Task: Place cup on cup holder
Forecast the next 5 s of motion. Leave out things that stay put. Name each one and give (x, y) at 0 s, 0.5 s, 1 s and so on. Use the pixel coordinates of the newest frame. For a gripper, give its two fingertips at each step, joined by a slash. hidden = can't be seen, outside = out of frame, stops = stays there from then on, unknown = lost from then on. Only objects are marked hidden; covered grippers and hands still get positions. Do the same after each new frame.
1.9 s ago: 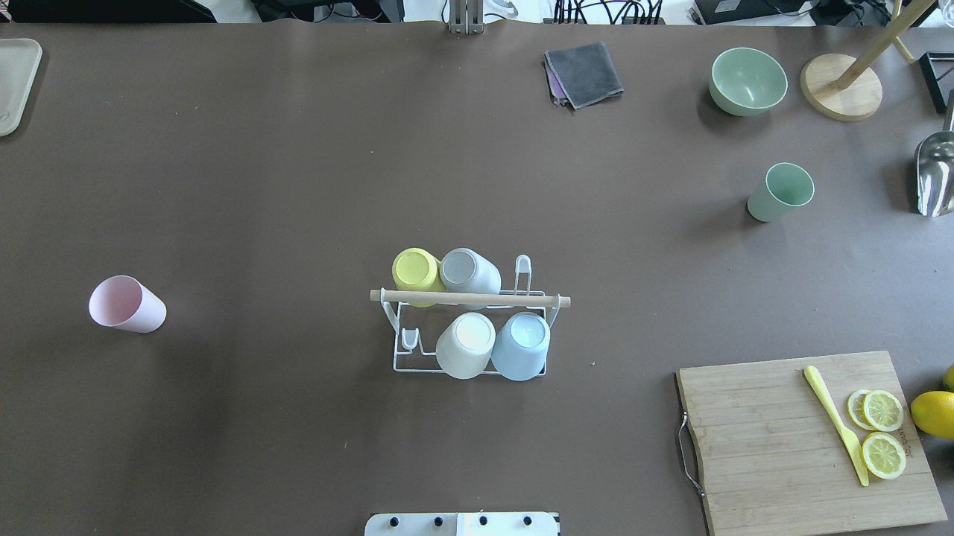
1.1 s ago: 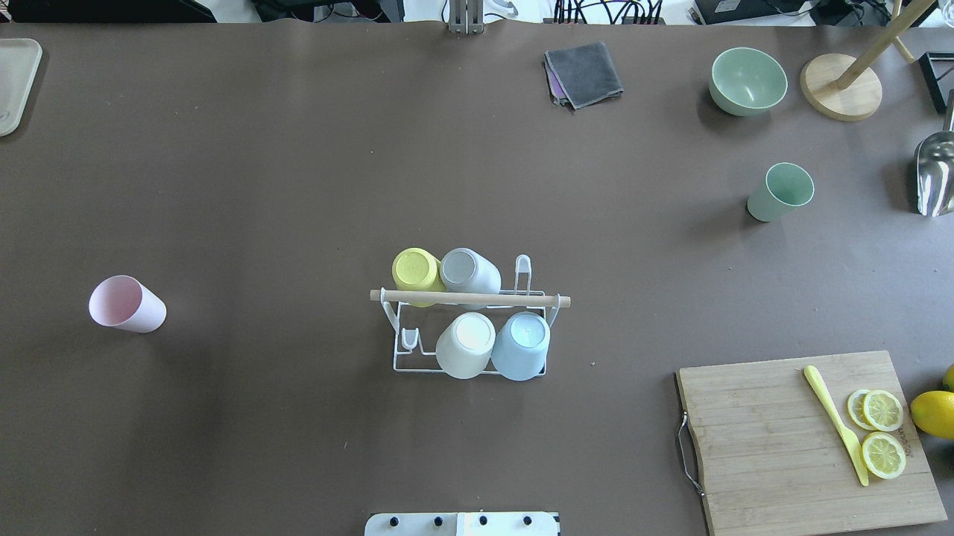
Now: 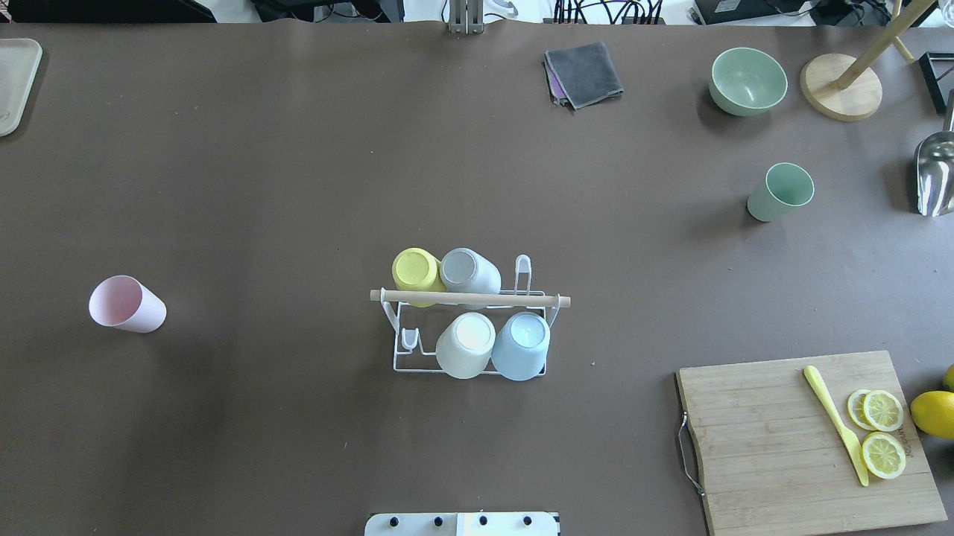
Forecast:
robot's left gripper: outside outside outside/(3, 183) (29, 187)/(67, 241) (60, 220)/(82, 281) (79, 231)/(90, 295) (121, 247)/(118, 306) (150, 253)/(141, 308) (164, 267)/(153, 322) (165, 293)/(152, 347) (151, 299)/(137, 353)
robot's right gripper: outside outside outside outside outside (878, 182)/(946, 170) (818, 181)/(881, 159) (809, 183)/(863, 150) (781, 174)/(829, 139) (780, 187)/(822, 152) (777, 196)/(815, 159)

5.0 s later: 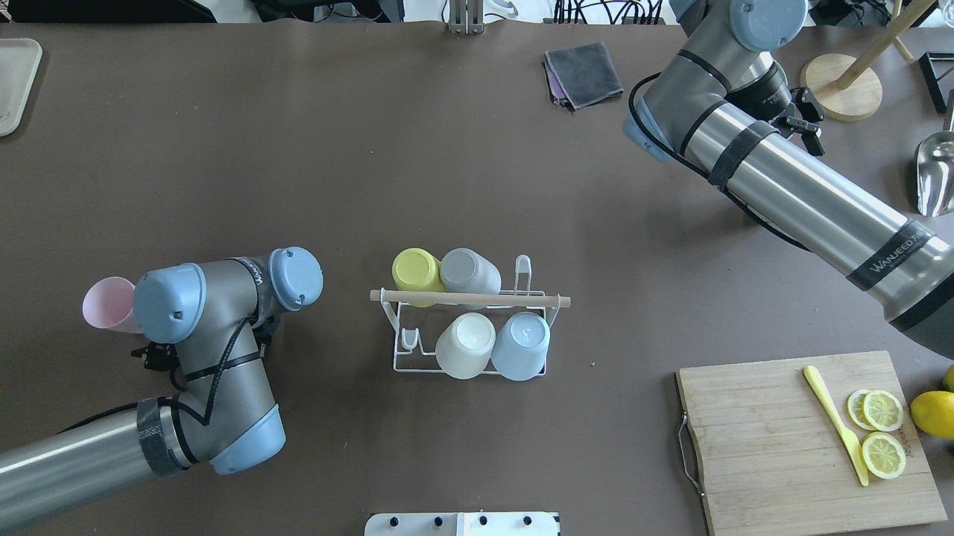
robot's left gripper: (150, 298)/(135, 353) (135, 278)/(119, 332) (122, 277)/(104, 331) (116, 281)/(98, 335) (117, 282)/(99, 335) (116, 282)/(98, 335) (109, 283)/(91, 336) (108, 283)/(89, 336) (106, 284)/(88, 335) (104, 286)/(89, 324) (99, 282)/(83, 322)
robot's right gripper: (777, 196)/(814, 159) (770, 187)/(802, 145) (762, 189)/(786, 145) (762, 193)/(783, 150) (765, 198)/(784, 156) (764, 205)/(781, 164) (769, 211)/(784, 170) (770, 215)/(783, 175) (767, 217)/(780, 177) (762, 219)/(772, 186) (763, 217)/(771, 188)

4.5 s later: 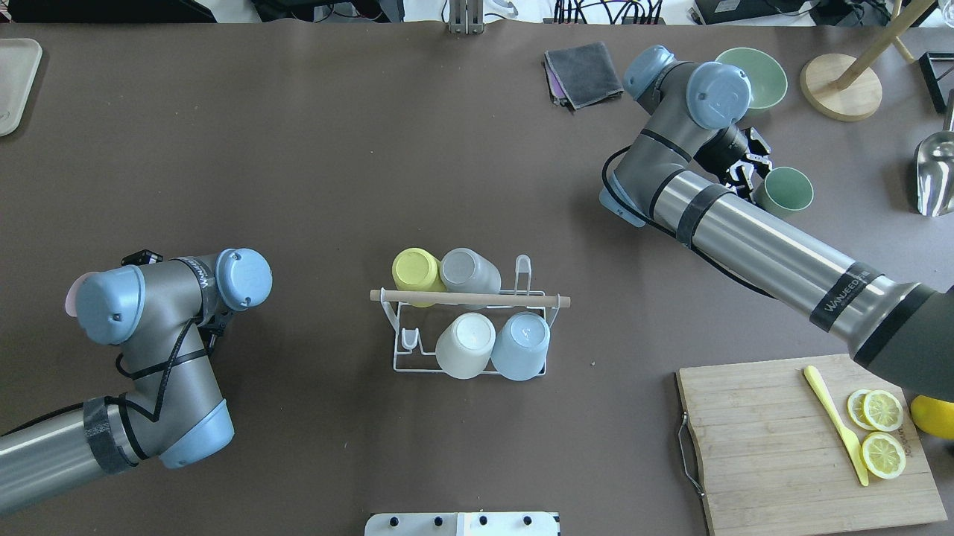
pink cup: (104, 298) hidden hidden hidden hidden (104, 177) (133, 165) (167, 151) (200, 139) (218, 140) (218, 148)
mint green cup: (780, 195) (782, 188) (784, 181) (779, 167) hidden (710, 131) (688, 126) (662, 119) (632, 115) (575, 134) (552, 143)
robot's left gripper: (104, 286)/(89, 324) (99, 282)/(83, 322) (98, 274)/(83, 315) (101, 258)/(88, 301) (96, 218)/(99, 265) (91, 165)/(107, 213) (97, 122)/(132, 166) (148, 115)/(183, 155) (204, 129)/(231, 170) (235, 120)/(257, 168) (244, 129)/(263, 180)
robot's right gripper: (762, 219)/(772, 186) (763, 217)/(771, 188) (769, 213)/(776, 182) (758, 184)/(768, 152) (728, 165)/(743, 133) (695, 149)/(715, 118) (683, 144)/(704, 115) (660, 130)/(683, 103) (615, 121)/(637, 91) (556, 139)/(578, 109) (539, 153)/(563, 123)

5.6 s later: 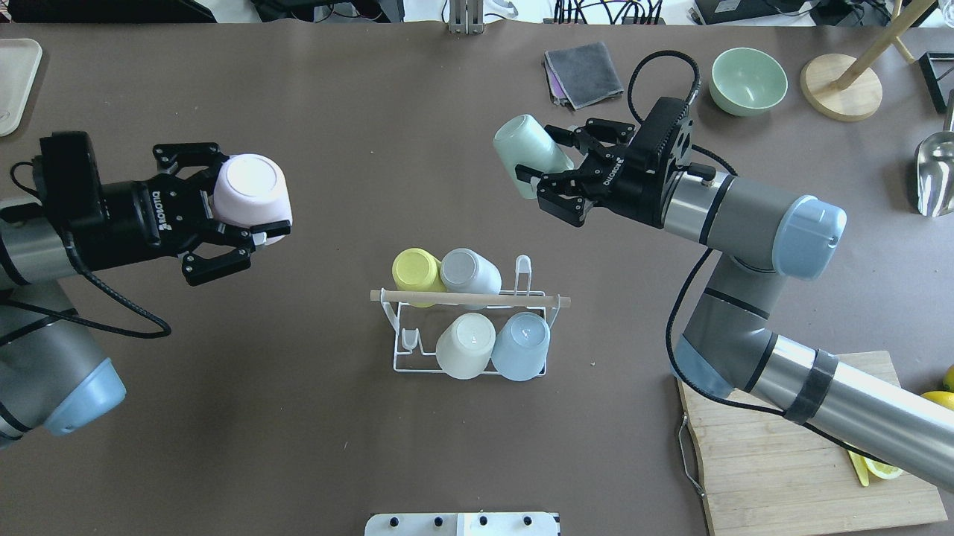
pink cup: (249, 197) (345, 270) (392, 299) (408, 326) (410, 333) (411, 333) (413, 331) (414, 331) (414, 332) (411, 344) (410, 345)
mint green cup: (532, 155) (529, 184) (526, 201) (523, 221) (516, 231) (515, 241) (519, 247) (528, 254) (526, 276) stops
robot's left gripper: (279, 171)/(294, 223) (372, 246)/(384, 297) (423, 271)/(434, 325) (433, 303)/(441, 356) (435, 309)/(442, 361) (435, 308)/(442, 360) (435, 307)/(443, 359) (437, 306)/(445, 358) (437, 306)/(445, 358) (430, 296)/(441, 367) (420, 262)/(432, 334)
robot's right gripper: (516, 167)/(542, 132) (512, 200)/(539, 161) (510, 220)/(537, 181) (506, 235)/(534, 196) (496, 251)/(523, 211) (498, 255)/(525, 214) (500, 265)/(526, 225) (510, 272)/(536, 231) (522, 281)/(557, 226) (565, 285)/(593, 226) (667, 267)/(683, 211)

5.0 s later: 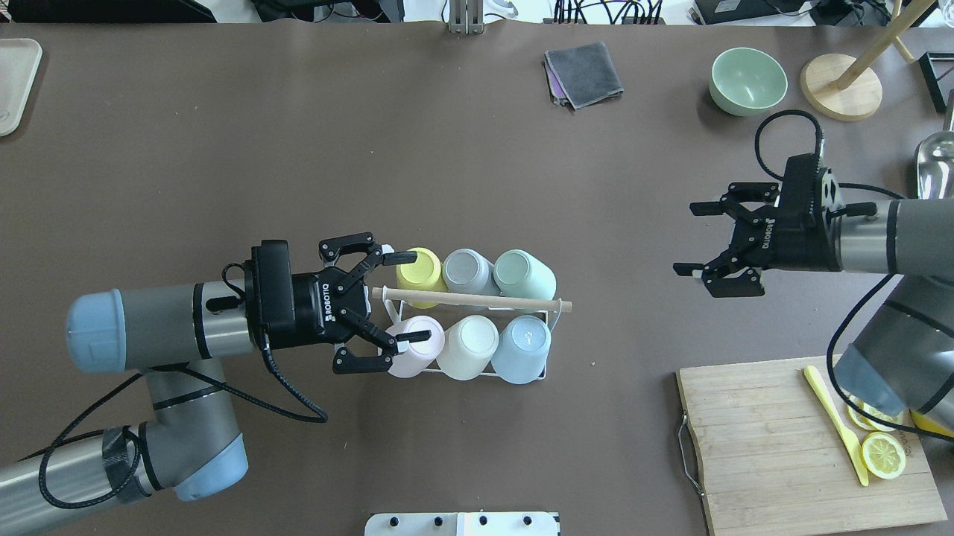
robot's left gripper: (418, 259)/(431, 330) (358, 216)/(378, 280) (265, 226)/(293, 276) (143, 236)/(185, 275) (73, 243)/(122, 271) outside/(2, 229) outside outside outside outside outside
robot's right gripper: (678, 264)/(694, 209) (803, 237)/(827, 198) (934, 218)/outside outside outside outside outside outside outside outside outside

